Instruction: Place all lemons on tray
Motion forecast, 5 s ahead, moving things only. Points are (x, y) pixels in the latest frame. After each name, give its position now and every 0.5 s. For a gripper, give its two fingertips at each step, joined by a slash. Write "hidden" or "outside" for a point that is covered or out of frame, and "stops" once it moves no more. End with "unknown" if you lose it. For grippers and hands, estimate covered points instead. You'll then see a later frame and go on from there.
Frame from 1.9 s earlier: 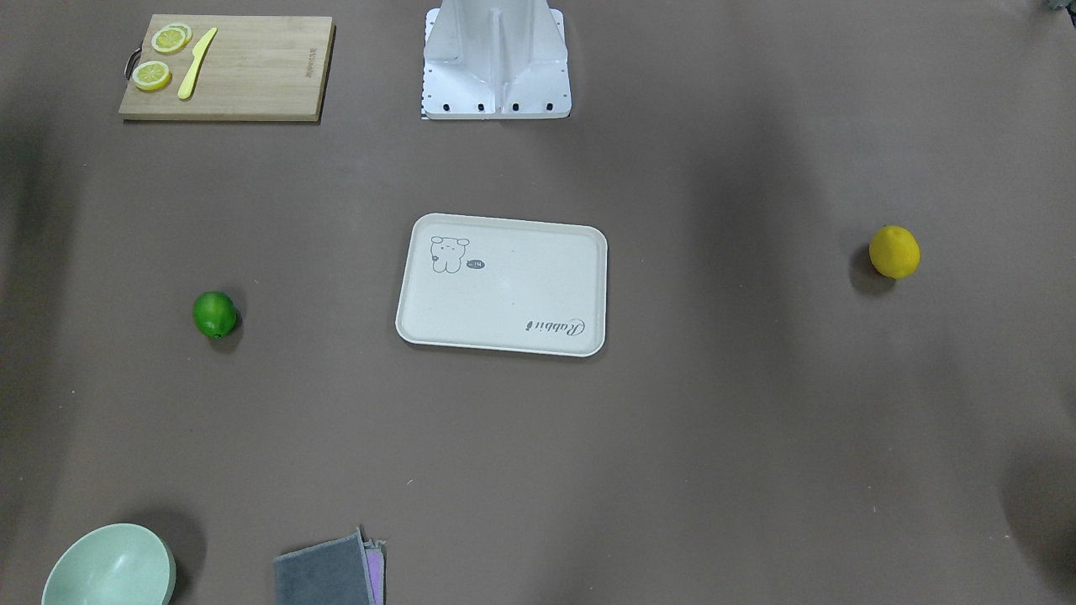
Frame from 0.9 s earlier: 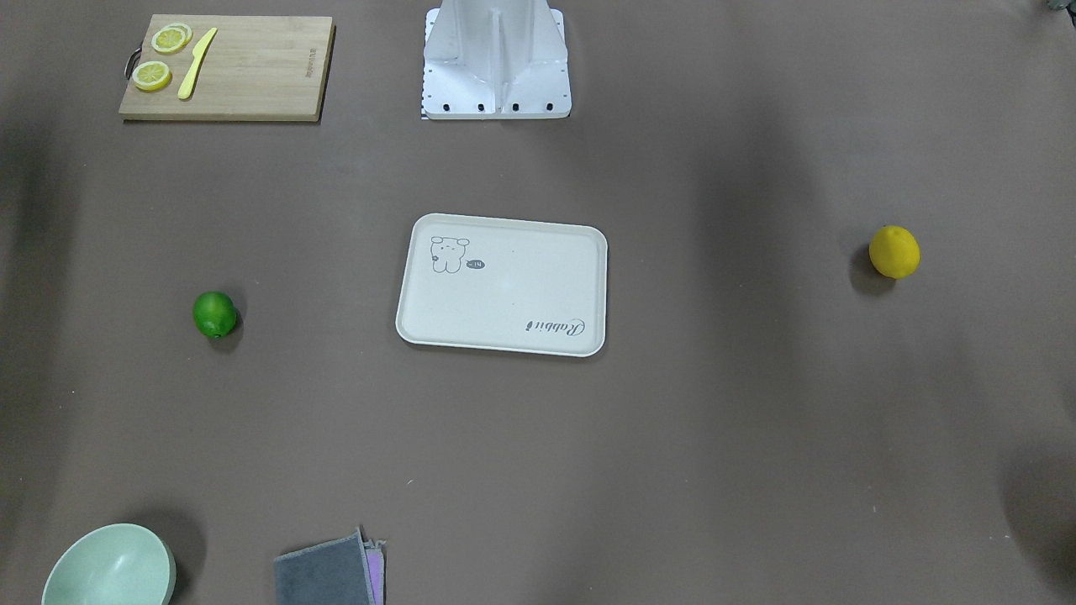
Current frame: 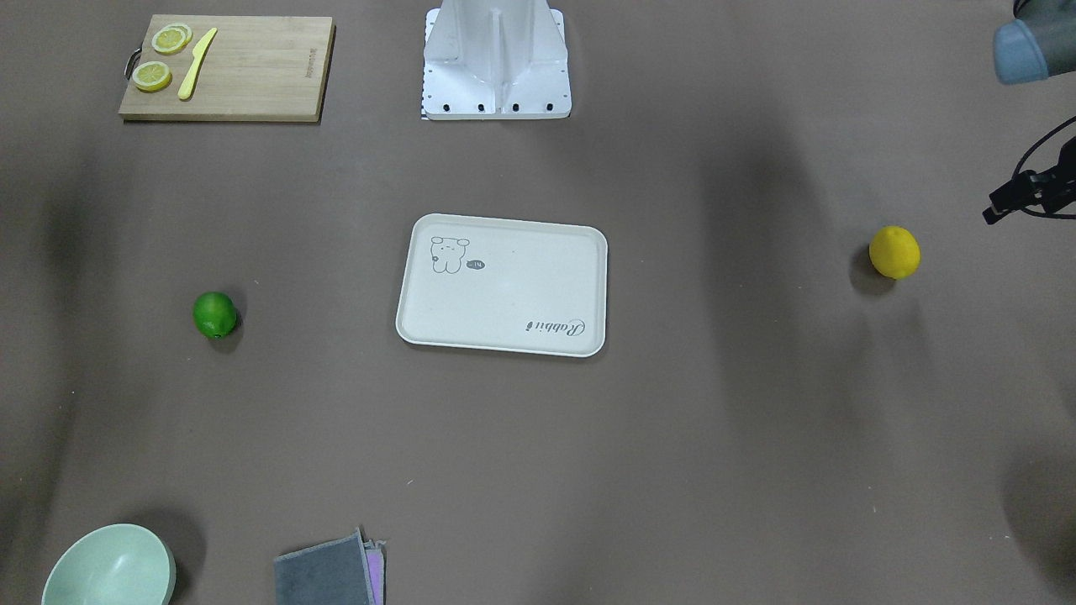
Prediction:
yellow lemon: (894, 252) (894, 252) (894, 252) (892, 251) (882, 249) (883, 256) (900, 275) (887, 281) (791, 275) (700, 269) (681, 265)
green lime: (215, 314) (215, 314) (215, 314) (215, 314) (215, 314) (212, 315) (207, 319) (235, 316) (334, 289) (429, 265) (459, 285)
robot's left gripper: (1041, 209)/(986, 218) (966, 230)/(917, 240) (929, 246)/(882, 253) (907, 249)/(865, 255) (897, 249)/(864, 253) (887, 244)/(853, 247) (921, 270)/(876, 273) (900, 272)/(848, 277) (795, 263)/(743, 268) (719, 259)/(670, 269) (700, 255)/(652, 267)
robot's right gripper: outside (63, 303)/outside (151, 313)/(83, 322) (209, 322)/(147, 337) (239, 313)/(182, 330) (230, 316)/(186, 329) (219, 322)/(186, 331) (281, 324)/(247, 332) (392, 289)/(357, 294) (444, 266)/(412, 274) (451, 272)/(400, 285)

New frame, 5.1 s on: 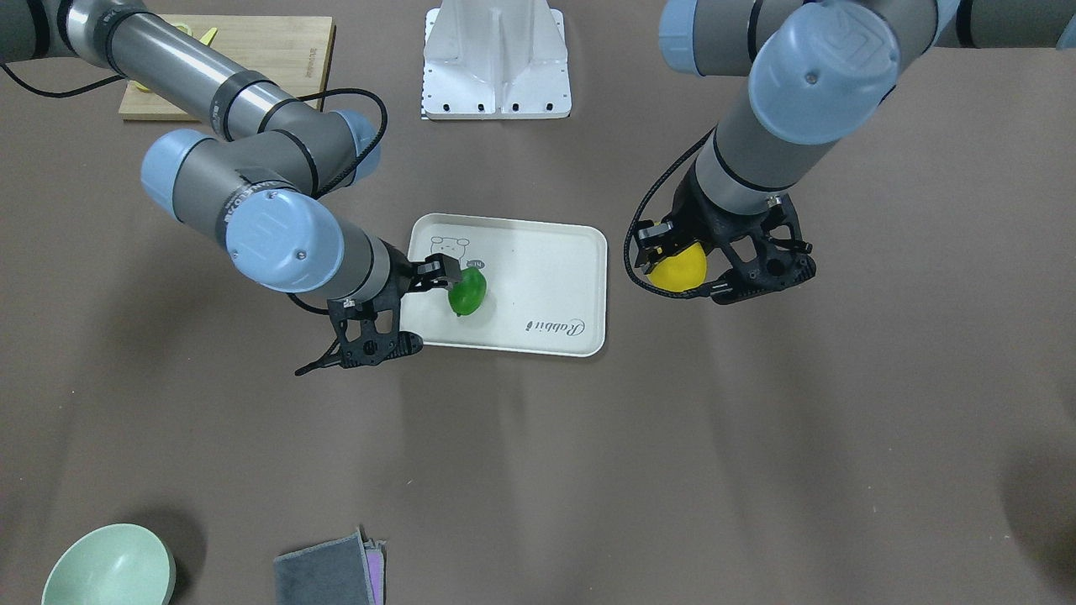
yellow lemon: (676, 264) (639, 255) (580, 251) (550, 254) (545, 259) stops
green lime: (467, 291) (500, 302) (544, 320) (560, 323) (554, 315) (548, 307) (549, 301) stops
robot's left gripper: (695, 253)/(647, 265) (640, 240)/(595, 255) (582, 235)/(542, 250) (566, 239)/(528, 252) (575, 232)/(520, 251) (649, 238)/(592, 258) (804, 234)/(742, 249) (954, 226)/(888, 235) (1054, 224)/(989, 228) outside/(1054, 205) outside
robot's right gripper: (443, 279)/(383, 295) (341, 319)/(280, 333) (269, 342)/(209, 358) (257, 345)/(198, 360) (246, 350)/(186, 367) (160, 372)/(97, 388) (44, 382)/outside outside outside outside outside

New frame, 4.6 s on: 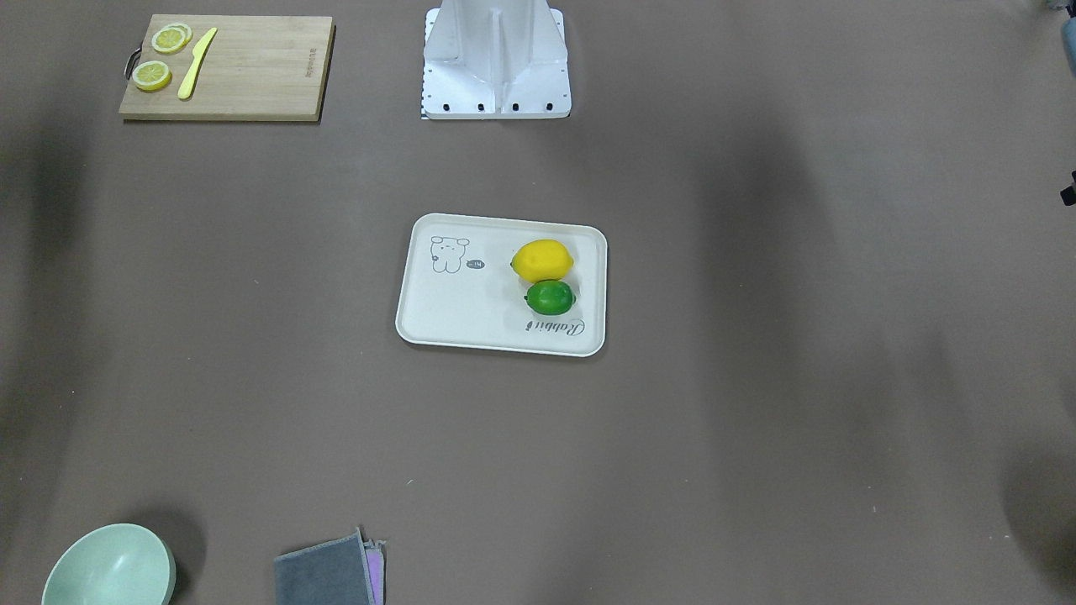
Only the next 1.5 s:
robot's left gripper: outside/(1066, 198) outside stops

